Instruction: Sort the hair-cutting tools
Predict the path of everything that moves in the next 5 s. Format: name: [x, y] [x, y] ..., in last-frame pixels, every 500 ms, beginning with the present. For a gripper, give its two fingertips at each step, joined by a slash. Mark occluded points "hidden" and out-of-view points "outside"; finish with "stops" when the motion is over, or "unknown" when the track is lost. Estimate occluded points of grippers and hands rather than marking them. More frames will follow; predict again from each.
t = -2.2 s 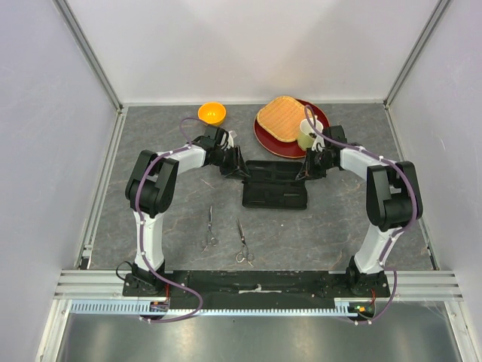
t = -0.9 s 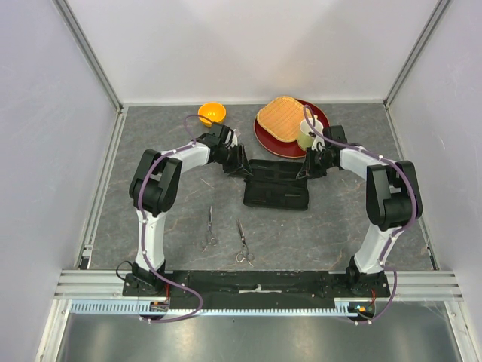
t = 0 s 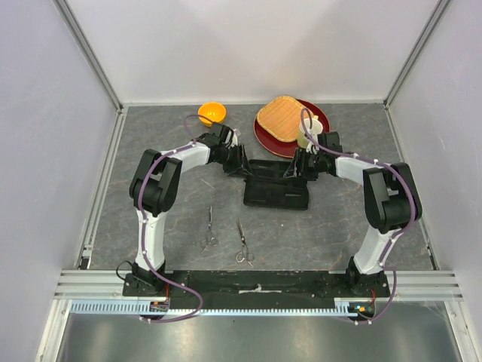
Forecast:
silver thinning scissors: [243, 244] [243, 244] [243, 244] [243, 244] [243, 244] [243, 244] [243, 244] [243, 244] [243, 244] [245, 239] [251, 218]
robot's left gripper: [247, 177]/[253, 174] [246, 177]/[253, 174] [247, 177]/[253, 174] [246, 177]/[253, 174] [243, 175]/[254, 172] [232, 165]/[250, 161] [216, 182]/[235, 178] [185, 190]/[207, 181] [153, 196]/[174, 183] [164, 198]/[186, 187] [176, 194]/[198, 185]
robot's right gripper: [287, 177]/[296, 179] [297, 176]/[306, 179] [302, 177]/[303, 177] [295, 175]/[300, 176] [300, 174]/[316, 178] [297, 168]/[314, 170] [265, 190]/[279, 187] [239, 237]/[252, 229] [239, 245]/[251, 240] [241, 241]/[242, 240] [251, 213]/[253, 212]

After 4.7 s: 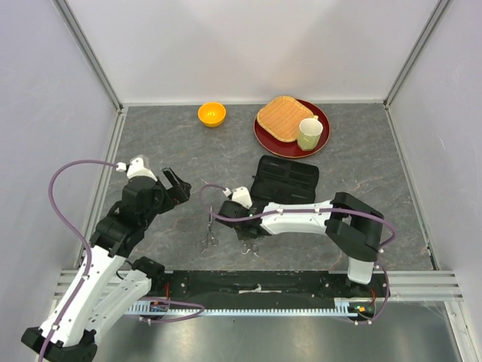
silver thinning scissors: [246, 235] [256, 202] [252, 176] [251, 172] [251, 166] [248, 175] [246, 187] [246, 193] [245, 185] [250, 170] [252, 165]
robot's left gripper: [166, 195]/[189, 185] [198, 190]/[217, 185] [238, 191]/[249, 195] [252, 180]/[253, 181] [253, 175]/[253, 175] [252, 189]/[252, 189] [247, 202]/[247, 202] [243, 210]/[243, 210] [243, 200]/[240, 219] [243, 175]/[246, 190] [244, 171]/[241, 178]
robot's right gripper: [247, 232]/[248, 231] [256, 197]/[257, 197] [251, 172]/[252, 172] [249, 168]/[251, 168] [255, 151]/[280, 150] [241, 167]/[258, 154] [237, 178]/[245, 166] [243, 191]/[247, 181] [245, 184]/[245, 184] [259, 158]/[259, 158] [263, 156]/[263, 156]

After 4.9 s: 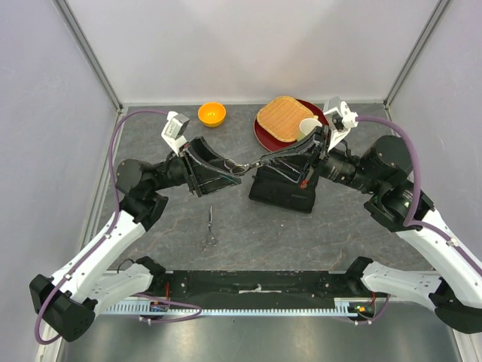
silver thinning scissors: [252, 165] [254, 163] [242, 172] [233, 178] [244, 186] [248, 196] [252, 199] [255, 199] [257, 200] stops
robot's left gripper: [245, 170]/[241, 178] [243, 174]/[243, 174] [240, 170]/[240, 170] [230, 181]/[230, 181] [239, 190]/[239, 190] [242, 201]/[242, 201] [247, 200]/[247, 200] [249, 199]/[249, 199] [252, 201]/[252, 201] stops
robot's right gripper: [263, 155]/[263, 155] [260, 161]/[268, 146] [291, 149]/[316, 154] [285, 189]/[296, 191] [293, 214]/[303, 217] [305, 210]/[315, 213] stops

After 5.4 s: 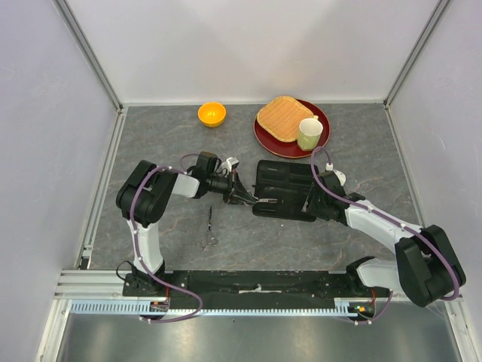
silver thinning scissors: [260, 201] [260, 202] [260, 201] [263, 202] [268, 200] [271, 200] [273, 199] [274, 199] stops
robot's left gripper: [255, 203]/[255, 203] [255, 210]/[262, 201] [241, 201]/[254, 194] [245, 203]/[248, 202] [251, 200]/[253, 199] [254, 197]/[254, 197] [257, 196]/[258, 196] [264, 198]/[264, 198] [269, 198]/[269, 198] [269, 197]/[272, 198] [247, 182]/[266, 186]
robot's right gripper: [304, 209]/[315, 213] [304, 209]/[315, 213] [304, 208]/[315, 213] [304, 208]/[315, 213] [304, 208]/[315, 213] [304, 208]/[315, 213] [304, 208]/[315, 213] [304, 208]/[315, 212] [306, 203]/[318, 208] [308, 199]/[321, 203] [306, 195]/[320, 200]

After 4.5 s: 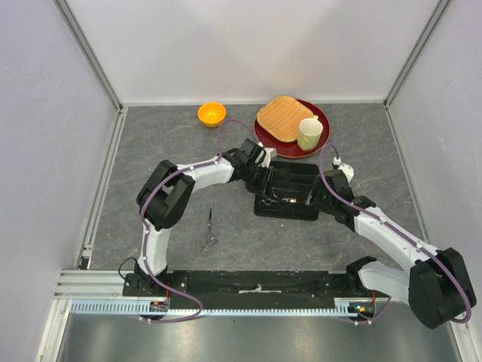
slim silver hair scissors: [210, 229] [210, 229] [210, 229] [210, 229] [210, 229] [218, 222] [229, 212] [236, 205] [231, 201] [233, 201] [237, 202]
robot's left gripper: [268, 197]/[272, 198] [243, 180]/[263, 184] [199, 221]/[219, 221] [205, 236]/[215, 235] [211, 236]/[214, 236] [214, 232]/[217, 232] [225, 219]/[228, 219] [234, 210]/[237, 210] [231, 208]/[234, 208] [226, 206]/[229, 206] [234, 210]/[237, 210]
robot's right gripper: [308, 198]/[321, 203] [306, 195]/[320, 200] [303, 197]/[317, 202] [301, 200]/[314, 205] [299, 200]/[312, 205] [289, 201]/[303, 205] [256, 216]/[271, 214] [239, 208]/[252, 206] [234, 198]/[243, 197] [229, 196]/[236, 195] [239, 183]/[250, 183]

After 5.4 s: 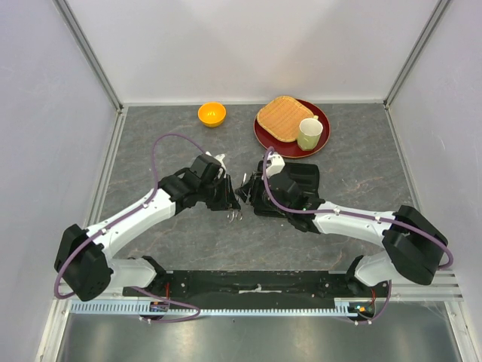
slim silver hair scissors: [239, 200] [246, 200] [249, 212] [250, 216] [251, 216] [245, 197] [238, 172] [254, 155] [257, 156] [262, 156] [269, 154]
robot's left gripper: [236, 207]/[239, 207] [231, 191]/[244, 192] [241, 186]/[250, 192] [251, 196]/[251, 196] [251, 195]/[252, 196] [249, 189]/[249, 189] [230, 147]/[230, 147] [240, 129]/[240, 129] [245, 132]/[245, 132] [244, 134]/[244, 134] [234, 164]/[249, 155]
robot's right gripper: [237, 190]/[243, 190] [243, 189]/[243, 189] [240, 205]/[240, 205] [241, 210]/[241, 210] [241, 207]/[241, 207] [241, 202]/[249, 190] [266, 178]/[286, 170] [255, 170]/[270, 159] [253, 169]/[263, 160] [263, 167]/[263, 167] [289, 167]/[289, 167]

